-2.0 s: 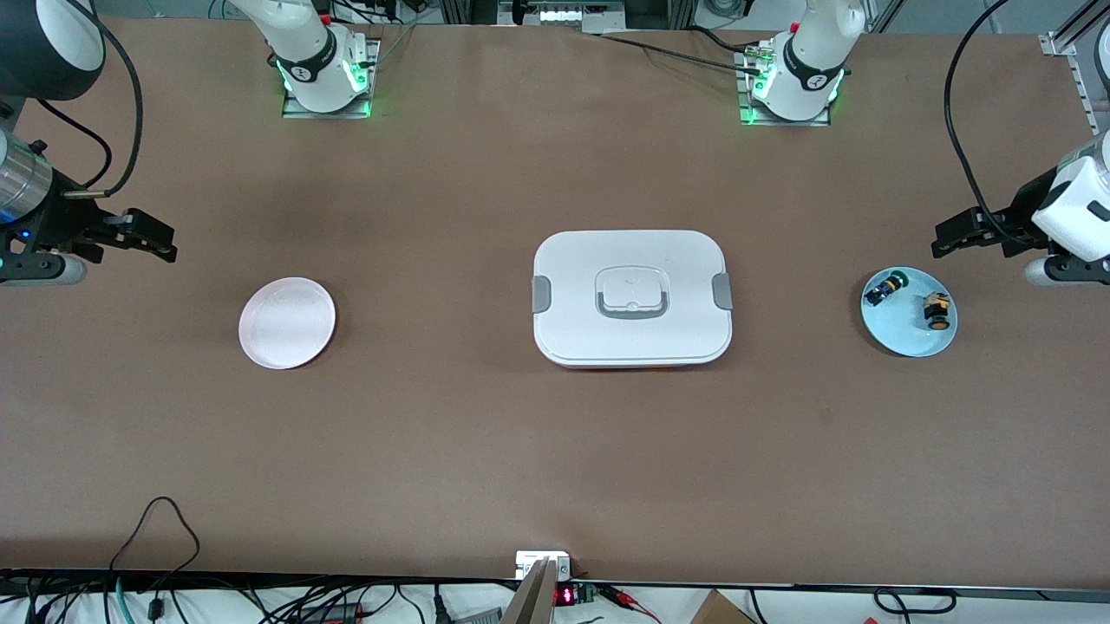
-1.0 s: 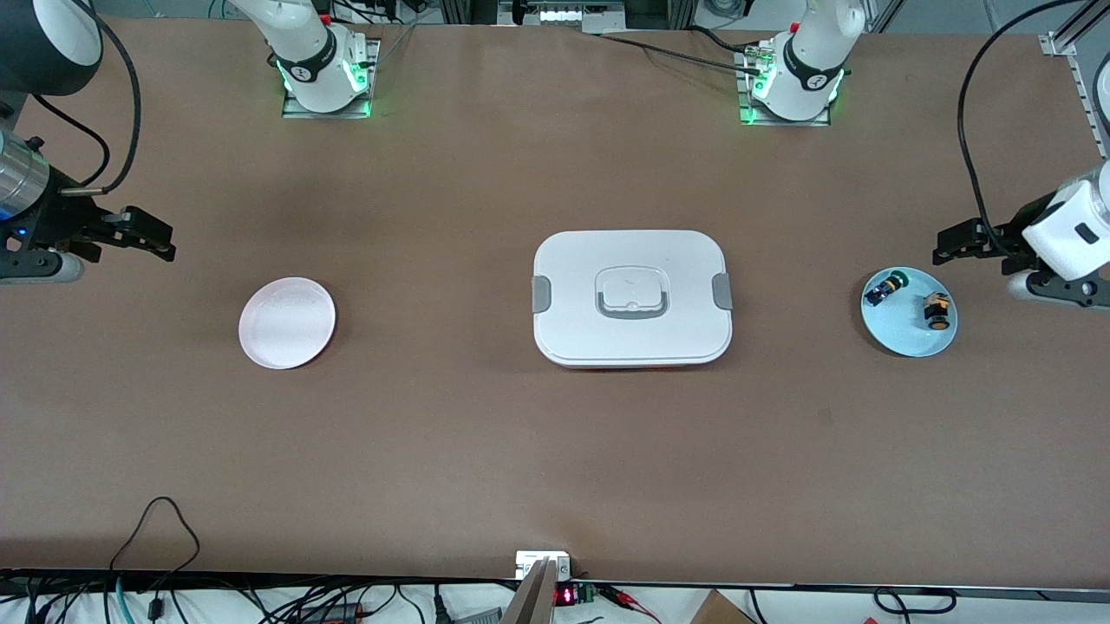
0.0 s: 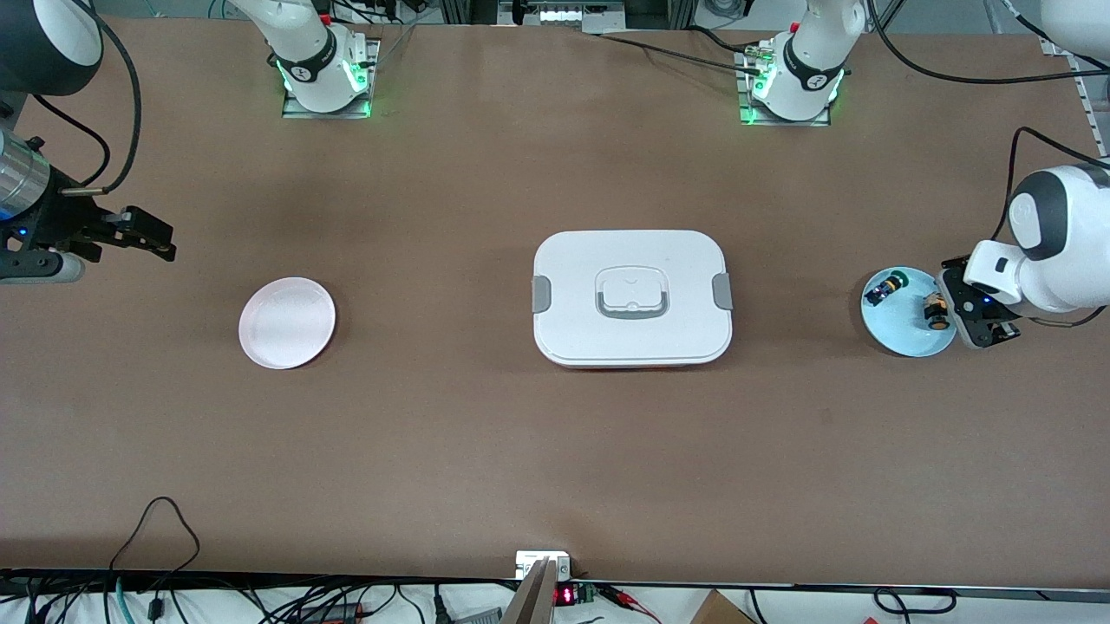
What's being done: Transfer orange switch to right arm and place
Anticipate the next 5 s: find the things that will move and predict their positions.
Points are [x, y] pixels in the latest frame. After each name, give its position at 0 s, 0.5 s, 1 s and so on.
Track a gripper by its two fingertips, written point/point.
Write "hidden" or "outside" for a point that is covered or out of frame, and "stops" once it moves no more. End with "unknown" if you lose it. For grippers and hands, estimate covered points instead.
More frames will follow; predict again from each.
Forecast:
orange and black switch: [937, 312] [937, 312] [937, 312] [937, 312] [937, 312] [937, 312] [936, 312] [935, 314] [922, 320] [836, 323] [716, 297]
robot's left gripper: [940, 284]/[961, 330] [955, 283]/[958, 330] [960, 285]/[959, 330] [948, 288]/[949, 332] [940, 290]/[940, 333] [935, 290]/[935, 333] [935, 290]/[935, 333] [933, 297]/[931, 331] [922, 307]/[925, 342] [830, 310]/[834, 349] [716, 287]/[718, 334]
robot's right gripper: [100, 255]/[168, 255] [100, 255]/[168, 255] [100, 255]/[168, 255] [110, 258]/[178, 257] [146, 258]/[208, 253] [162, 257]/[223, 251] [173, 253]/[233, 246] [218, 253]/[276, 240] [288, 247]/[332, 231] [382, 231]/[401, 213] [455, 232]/[453, 220]

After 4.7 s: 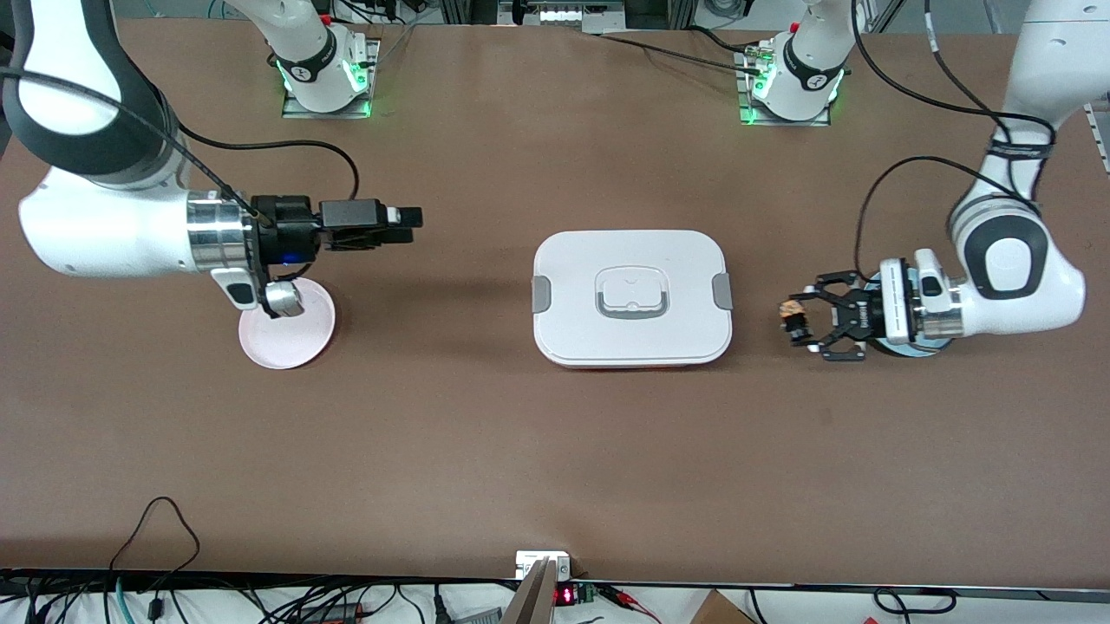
orange and black switch: [794, 322] [664, 280] [578, 252] [553, 242] [527, 231] [515, 228] [513, 229] [511, 230] [488, 245] [445, 265] [381, 282]
robot's left gripper: [789, 302]/[793, 343] [660, 262]/[660, 313] [546, 204]/[547, 262] [530, 201]/[534, 261] [514, 201]/[521, 260] [507, 197]/[514, 256] [507, 198]/[514, 256] [508, 195]/[516, 260] [578, 249]/[594, 320] [720, 323]/[746, 383] [886, 319]/[916, 370]
robot's right gripper: [413, 233]/[423, 218] [484, 236]/[480, 223] [488, 245]/[485, 236] [487, 247]/[485, 240] [507, 235]/[508, 230] [521, 226]/[525, 220] [533, 222]/[535, 220] [531, 224]/[533, 222] [517, 237]/[518, 233] [456, 266]/[463, 260] [380, 286]/[391, 272]

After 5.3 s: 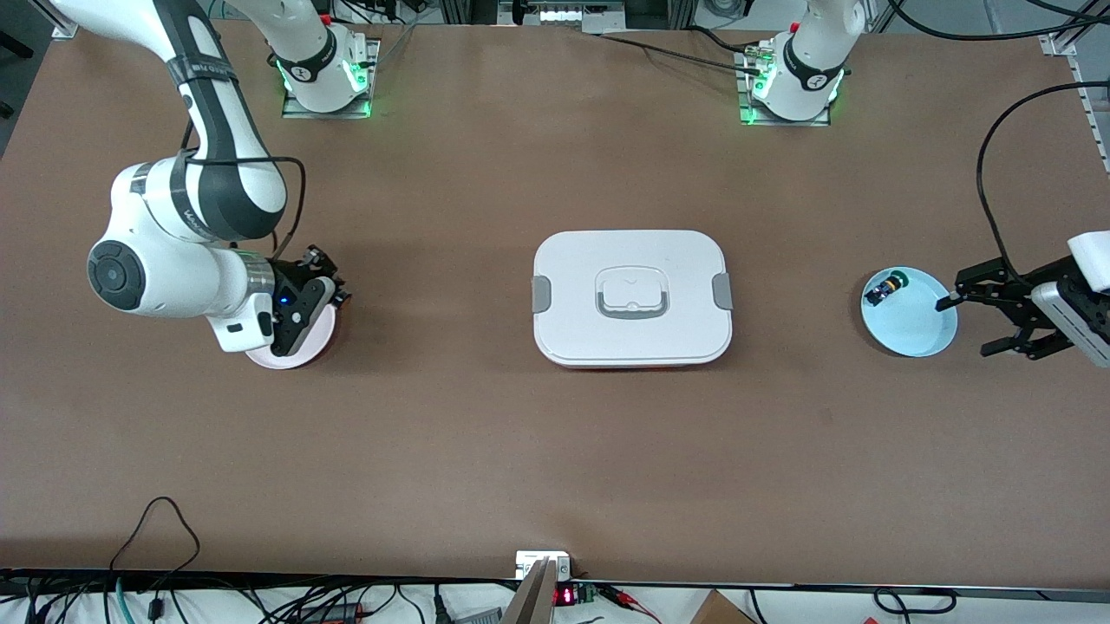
orange and black switch: [333, 291] [294, 316] [285, 321] stops
robot's left gripper: [936, 309]/[977, 351] [975, 276]/[1033, 304] [930, 258]/[998, 261] [945, 262]/[1015, 262] [946, 258]/[1015, 254] stops
robot's right gripper: [327, 298]/[337, 282] [284, 325]/[290, 308] [279, 334]/[283, 317] [279, 333]/[281, 317] [264, 345]/[275, 312] [232, 358]/[261, 314] [242, 350]/[286, 316] [229, 287]/[279, 270] [129, 277]/[194, 270] [107, 259]/[172, 258] [102, 227]/[167, 227]

